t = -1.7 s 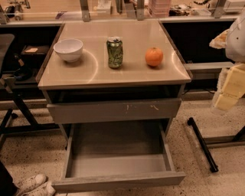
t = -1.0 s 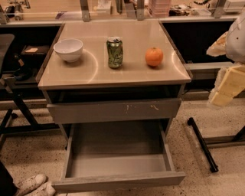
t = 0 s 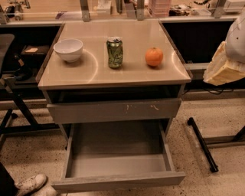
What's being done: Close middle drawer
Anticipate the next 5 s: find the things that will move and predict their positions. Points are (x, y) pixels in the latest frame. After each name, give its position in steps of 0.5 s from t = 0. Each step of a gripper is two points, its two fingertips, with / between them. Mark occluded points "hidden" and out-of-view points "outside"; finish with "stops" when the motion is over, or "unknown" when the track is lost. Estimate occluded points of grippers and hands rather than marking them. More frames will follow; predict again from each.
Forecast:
robot gripper: (205, 76)/(206, 80) (211, 89)/(212, 94) (206, 125)/(207, 130) (199, 160)/(201, 165) (199, 167)/(201, 174) (181, 188)/(183, 192) (169, 194)/(171, 194) (162, 194)/(163, 194) (151, 194)/(152, 194) (142, 193)/(143, 194) (139, 189)/(141, 193)

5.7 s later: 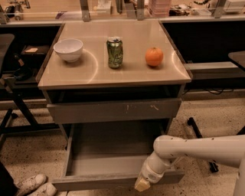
grey wooden drawer: (118, 152) (118, 151) (117, 146) (117, 140) (117, 140) (117, 140) (117, 140) (117, 139) (117, 137) stops
robot gripper: (136, 185)/(138, 189) (137, 181)/(137, 194) (140, 173)/(139, 194) (141, 169)/(139, 194) (138, 177)/(136, 194) (136, 181)/(137, 189) (133, 178)/(135, 182) (133, 173)/(135, 176) (133, 167)/(135, 170) (132, 164)/(134, 167) (132, 163)/(134, 166)

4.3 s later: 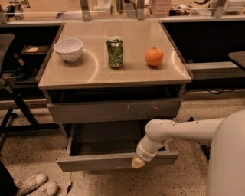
grey wooden drawer: (117, 136) (117, 135) (117, 132) (116, 127) (116, 125) stops
robot gripper: (132, 164)/(134, 167) (132, 163)/(134, 166) (135, 157)/(134, 171) (139, 149)/(133, 178) (140, 146)/(133, 180) (136, 152)/(133, 174) (133, 157)/(133, 168) (131, 158)/(132, 161) (130, 152)/(131, 155) (129, 149)/(131, 152) (130, 148)/(131, 152)

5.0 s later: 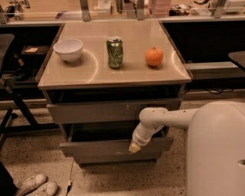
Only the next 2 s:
grey wooden drawer: (116, 124) (116, 120) (116, 116) stops
robot gripper: (130, 148)/(131, 152) (133, 141)/(130, 158) (137, 135)/(129, 164) (140, 135)/(132, 164) (150, 136)/(141, 165)

